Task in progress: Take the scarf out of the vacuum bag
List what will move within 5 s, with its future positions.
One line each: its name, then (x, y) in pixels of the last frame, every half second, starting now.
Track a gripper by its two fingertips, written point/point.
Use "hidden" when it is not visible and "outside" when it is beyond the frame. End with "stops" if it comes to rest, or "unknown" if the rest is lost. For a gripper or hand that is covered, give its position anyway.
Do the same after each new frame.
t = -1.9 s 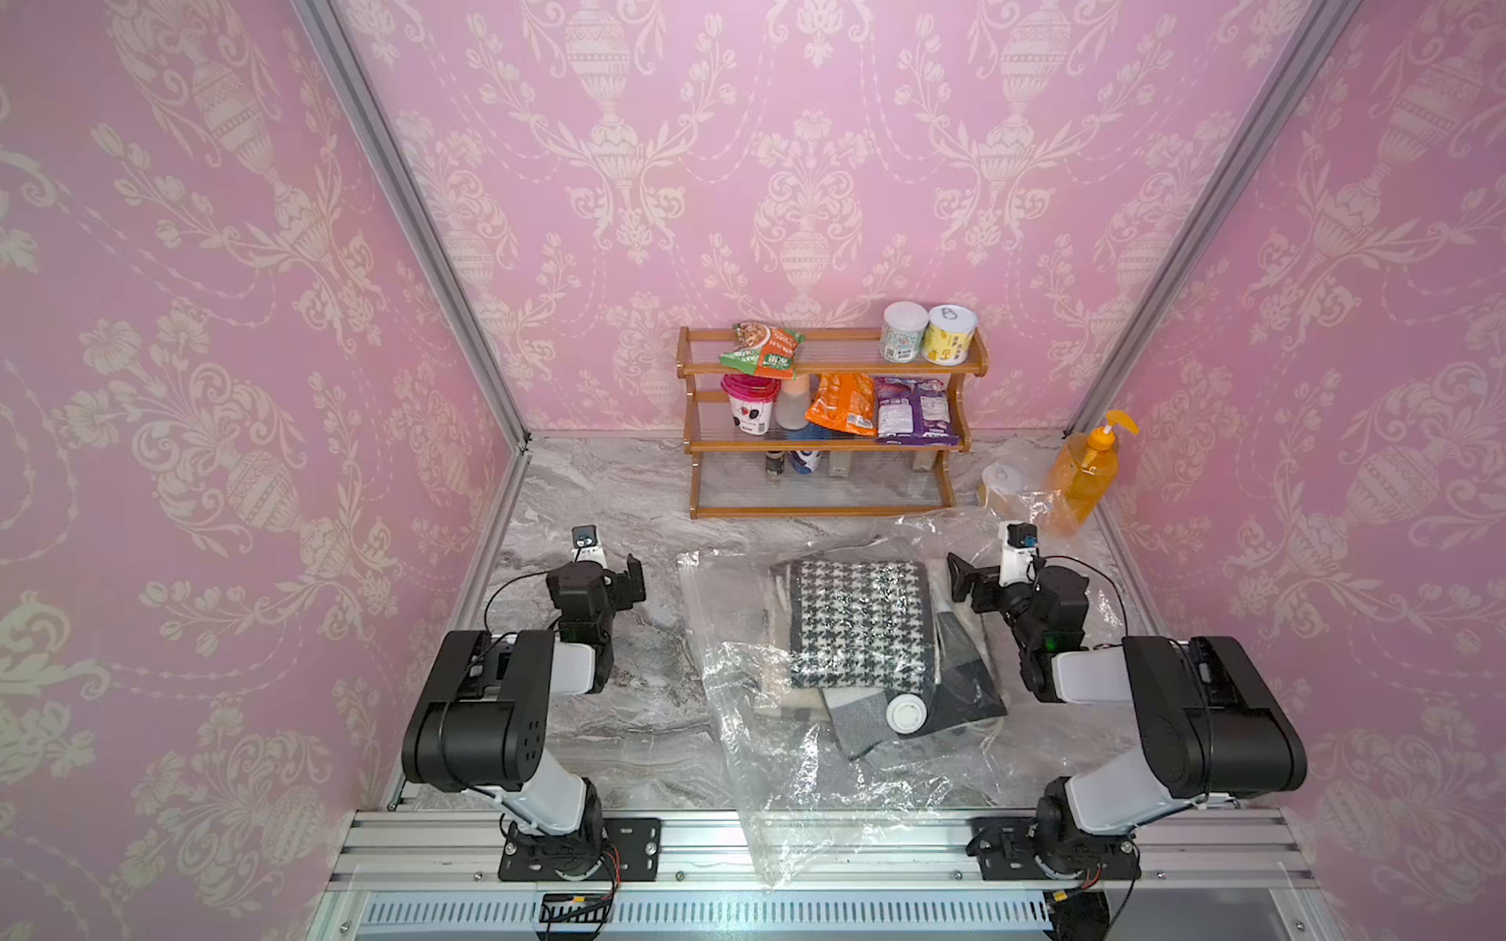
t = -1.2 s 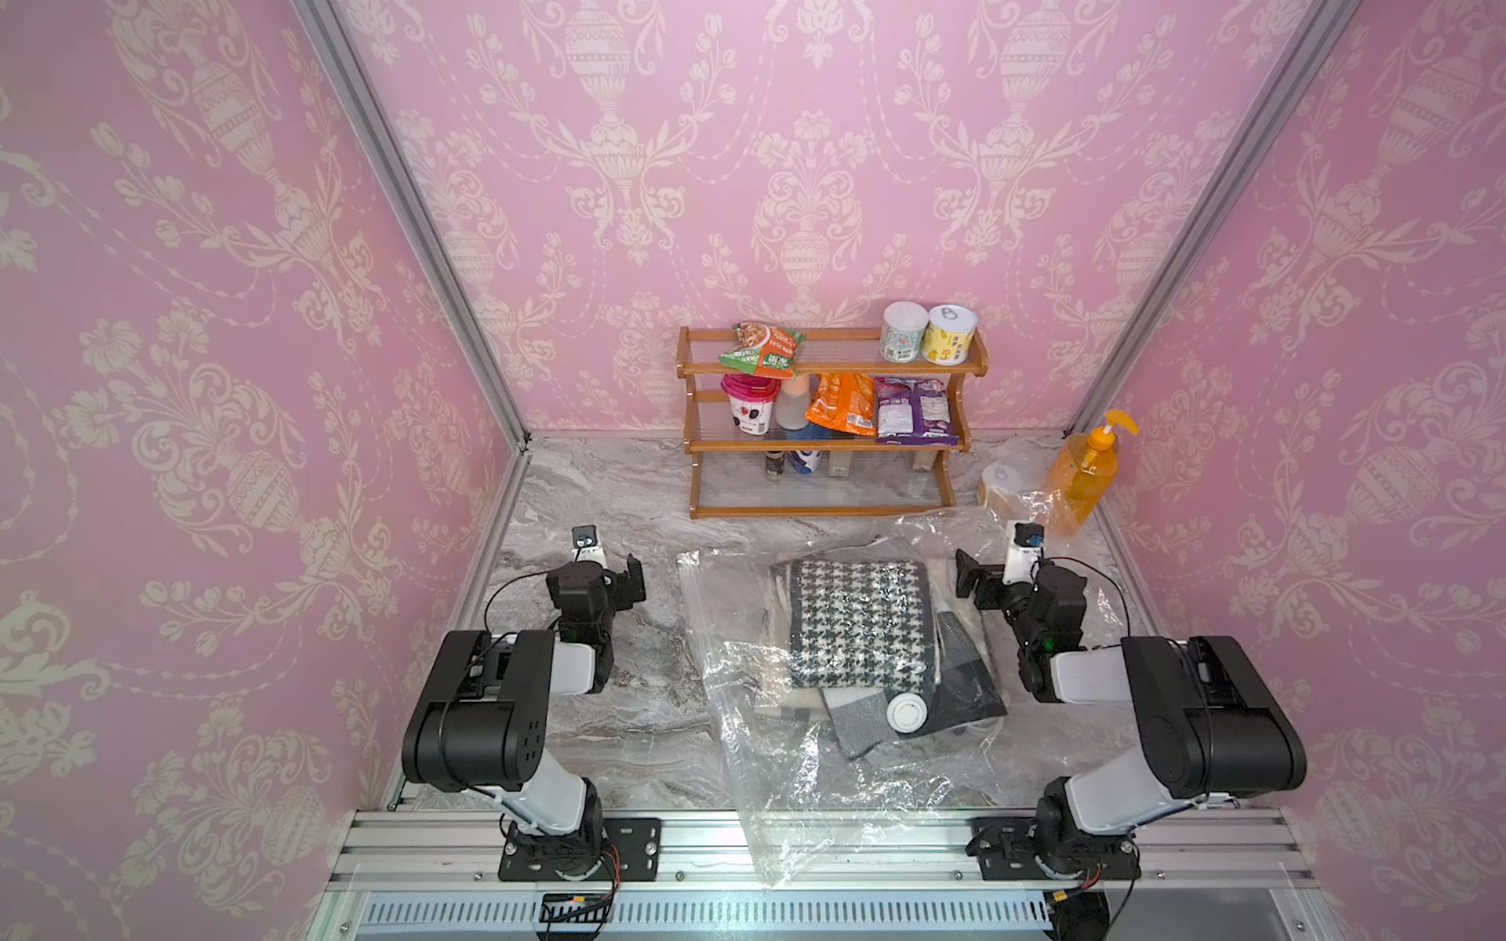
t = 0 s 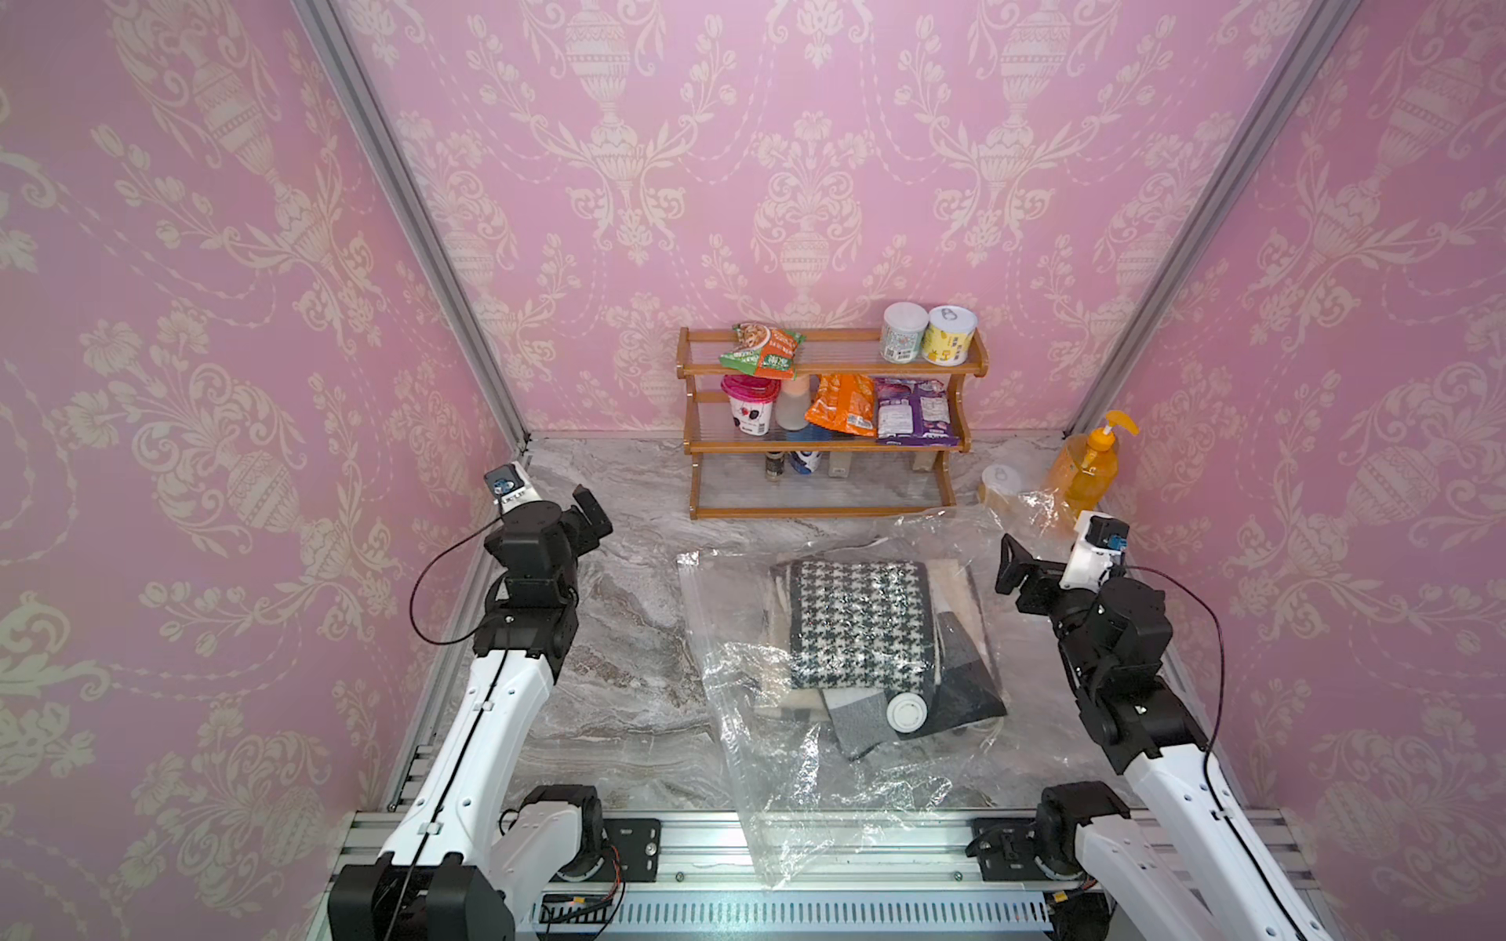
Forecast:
clear plastic vacuum bag: (906, 678) (906, 678) (906, 678) (906, 678) (906, 678) (906, 678) (906, 677) (908, 673) (910, 665) (916, 652) (919, 642)
robot's left gripper: (520, 520)/(582, 490) (556, 531)/(613, 501) (590, 577)/(642, 551) (600, 629)/(650, 599) (600, 635)/(645, 598) (593, 627)/(635, 588) (598, 620)/(637, 581) (598, 606)/(636, 568) (600, 607)/(638, 569) (625, 617)/(660, 584) (691, 628)/(721, 602)
robot's right gripper: (1004, 536)/(1070, 544) (935, 566)/(1000, 560) (801, 605)/(866, 580) (723, 658)/(787, 620) (683, 708)/(745, 665) (696, 722)/(748, 682) (715, 718)/(759, 680) (730, 688)/(746, 675) (759, 646)/(761, 644) (760, 609)/(762, 607) (755, 571)/(757, 570)

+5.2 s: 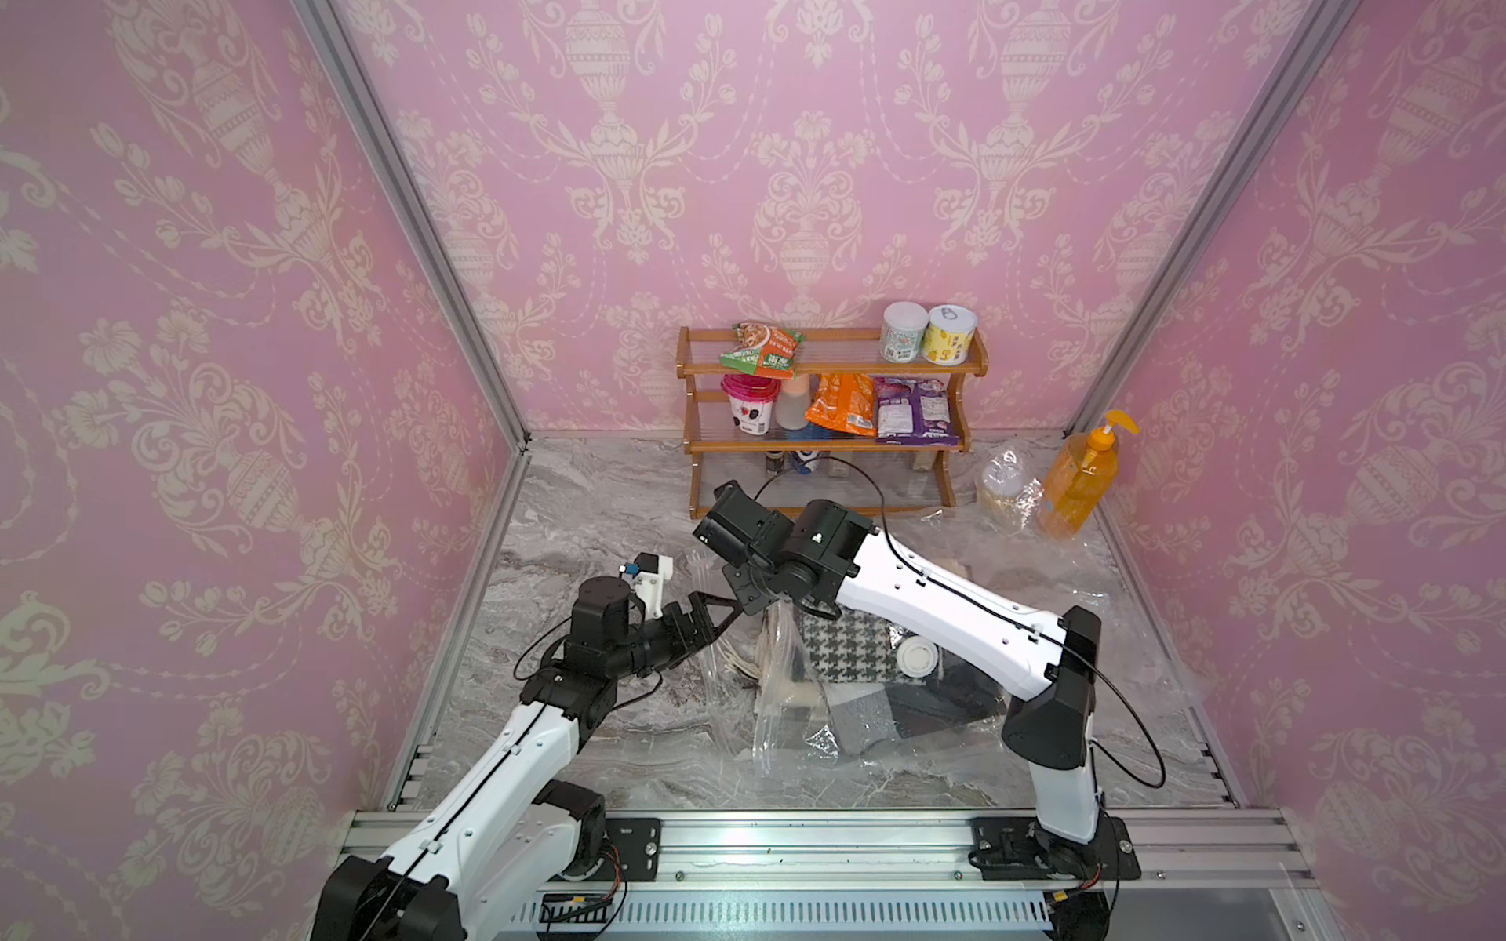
robot's left gripper: (711, 629)/(741, 607) (765, 634)/(796, 620) (788, 626)/(818, 616) (798, 633)/(824, 626) (816, 631)/(823, 630) (822, 615)/(824, 615) (801, 637)/(823, 635) (767, 671)/(809, 669) (772, 660)/(810, 659) (781, 660)/(817, 654) (786, 670)/(822, 660)
robot's right gripper: (759, 569)/(761, 569) (795, 585)/(797, 584) (812, 594)/(814, 593) (824, 585)/(825, 585) (829, 582)/(831, 581) stops

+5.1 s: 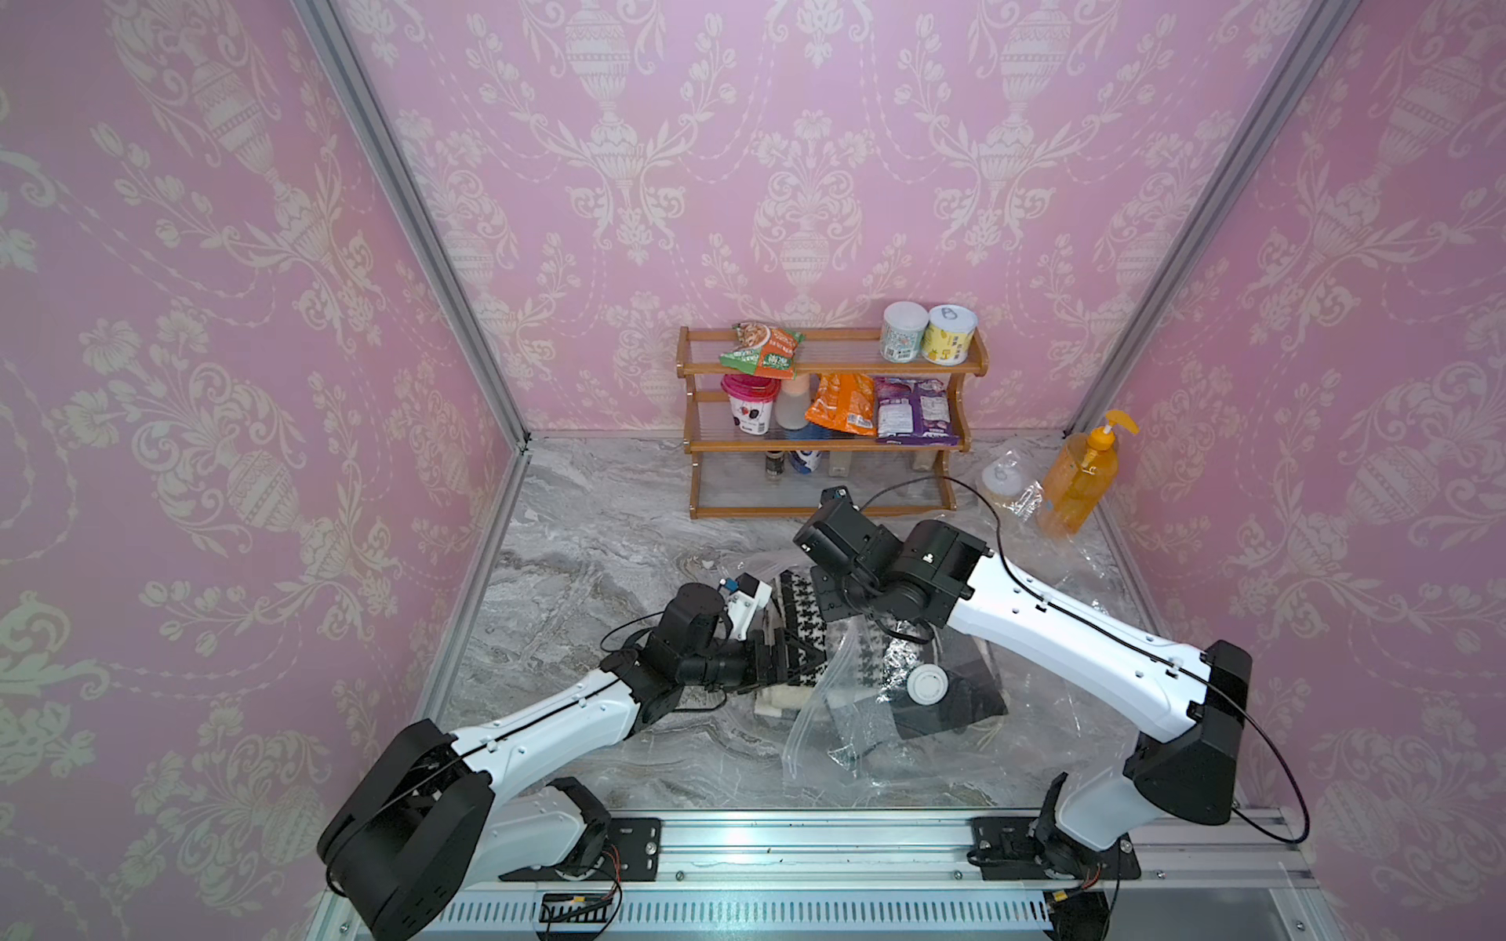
black-and-white houndstooth scarf: (852, 628) (852, 628) (843, 631) (811, 641) (769, 648) (737, 645) (679, 654) (631, 626) (606, 568) (598, 517) (597, 488)
robot's left gripper: (790, 670)/(823, 659) (814, 662)/(818, 661) (811, 657)/(813, 657) (750, 672)/(752, 671) (719, 680)/(723, 679) (682, 661)/(686, 662) (612, 652)/(616, 652) (570, 604)/(574, 604) (566, 542)/(569, 542) (562, 514)/(565, 512) (559, 507)/(562, 505)
robot's right gripper: (836, 582)/(838, 581) (835, 582)/(838, 581) (834, 581)/(836, 581) (823, 575)/(825, 574) (802, 579)/(805, 578) (778, 576)/(780, 575) stops

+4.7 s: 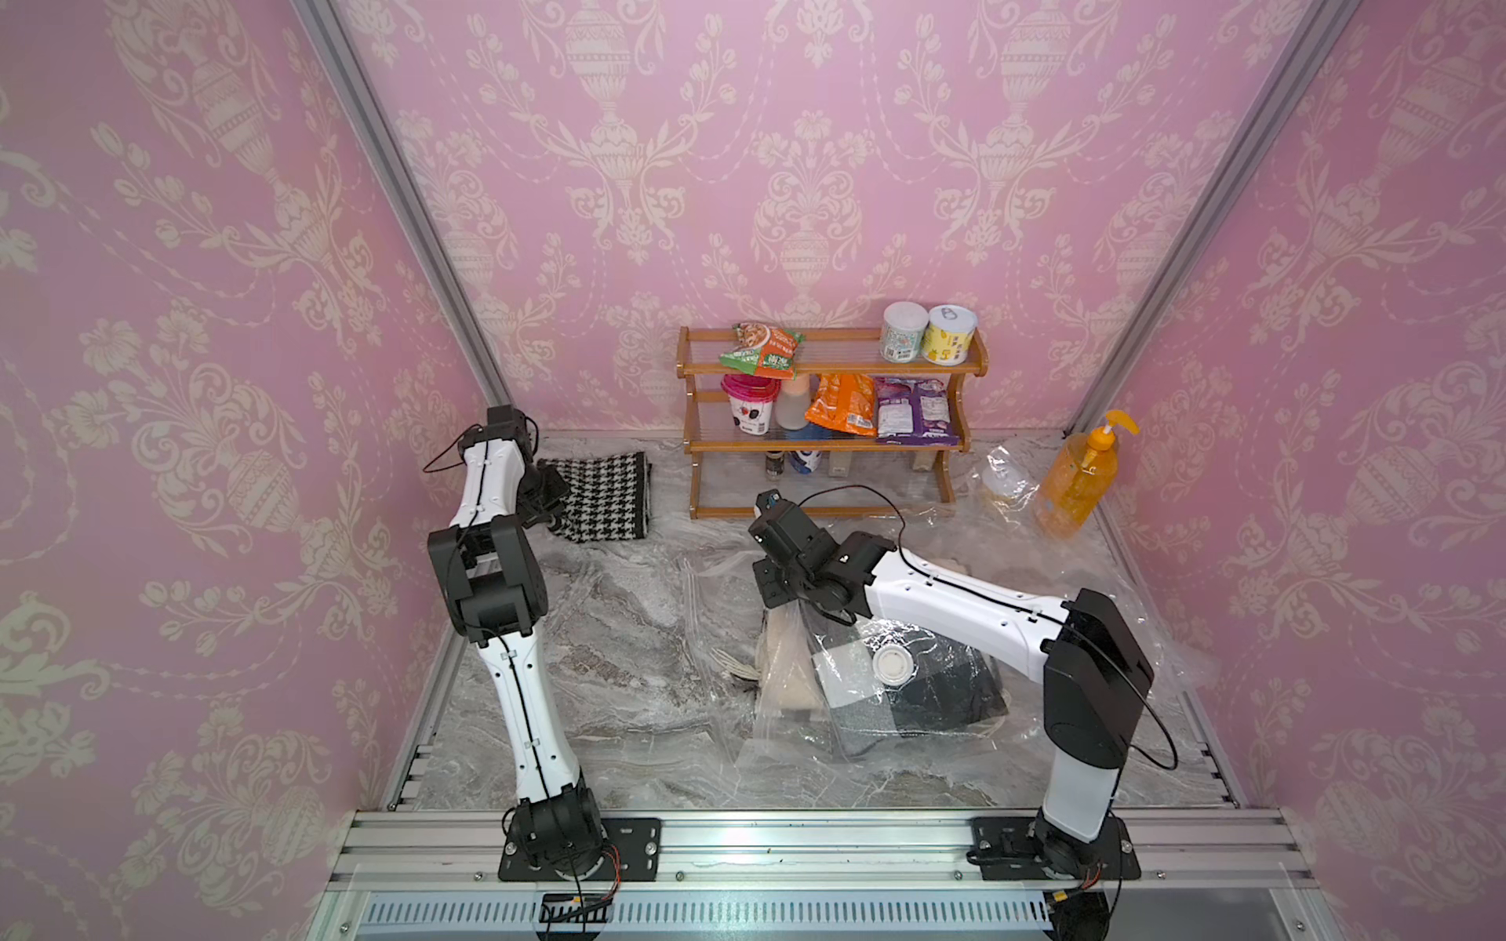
robot's left gripper: (554, 517)/(557, 515) (557, 500)/(560, 498) (520, 518)/(569, 489) (616, 575)/(660, 541) (696, 624)/(732, 605) (771, 634)/(801, 627) (788, 645)/(819, 641) (794, 643)/(825, 639) (803, 632)/(834, 627) (821, 627)/(843, 621) (833, 616)/(836, 615)
robot's right gripper: (772, 569)/(774, 568) (771, 568)/(774, 567) (763, 570)/(766, 569) (780, 591)/(782, 590) (805, 592)/(809, 591) (820, 596)/(823, 596) (817, 590)/(820, 590) stops

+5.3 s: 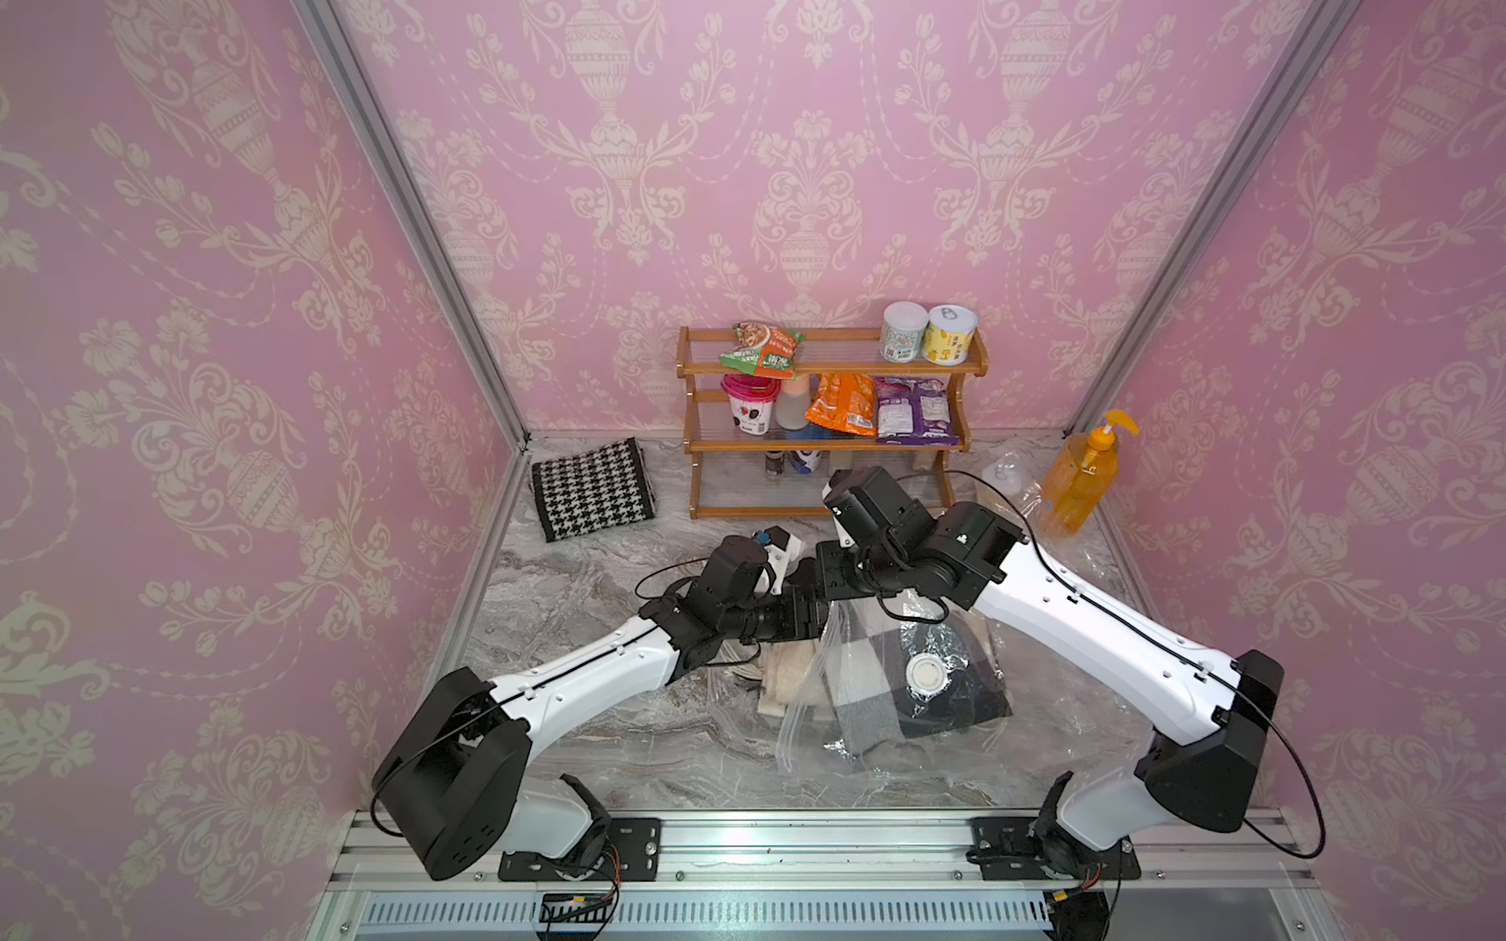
grey and black checked scarf: (899, 666) (898, 665) (897, 664) (895, 663) (860, 660) (820, 657) (779, 655) (739, 647) (677, 650) (620, 644) (585, 627)
robot's left gripper: (816, 618)/(844, 614) (811, 614)/(842, 610) (811, 618)/(839, 613) (821, 607)/(824, 607) (795, 616)/(798, 616) (739, 636)/(743, 636) (689, 644)/(694, 644) (666, 608)/(670, 608) (618, 600)/(623, 600) (581, 581)/(585, 582) (546, 571)/(550, 572)
robot's right gripper: (819, 574)/(822, 574) (824, 575)/(827, 575) (829, 579)/(831, 579) (829, 578)/(832, 578) (816, 570)/(818, 570) (806, 565)/(809, 565) (800, 550)/(802, 550) (790, 543)/(792, 542) (793, 548)/(796, 547) stops

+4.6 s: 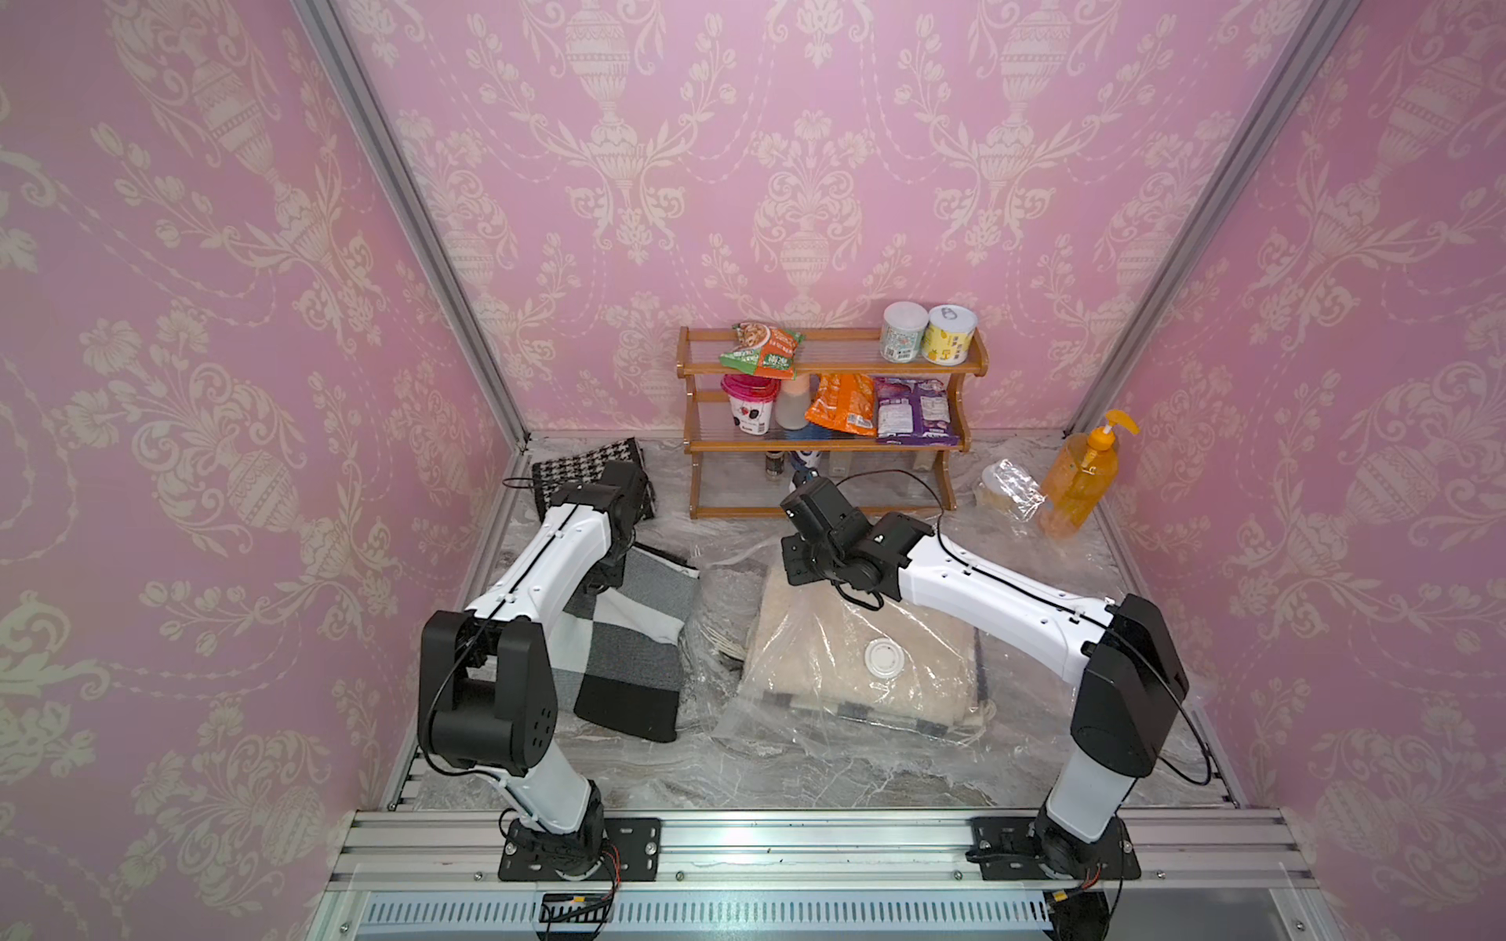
grey and black checked scarf: (609, 642) (579, 623) (580, 616) (580, 615) (578, 620) (575, 621) (565, 630) (551, 640) stops
robot's left gripper: (568, 580)/(572, 581) (549, 562)/(553, 562) (542, 554)/(546, 555) (502, 548)/(562, 555) (570, 570)/(628, 555) (586, 600)/(638, 582) (576, 613)/(630, 600) (563, 595)/(623, 582) (670, 593)/(719, 575) (720, 632)/(761, 623) (739, 670)/(777, 662)
robot's right gripper: (798, 551)/(801, 550) (802, 550)/(804, 549) (806, 551)/(809, 550) (805, 551)/(808, 551) (804, 553)/(806, 552) (805, 556)/(807, 556) (803, 557)/(806, 557) (797, 563)/(800, 562) (788, 572)/(791, 571) (816, 600)/(819, 599) (813, 636)/(816, 635)

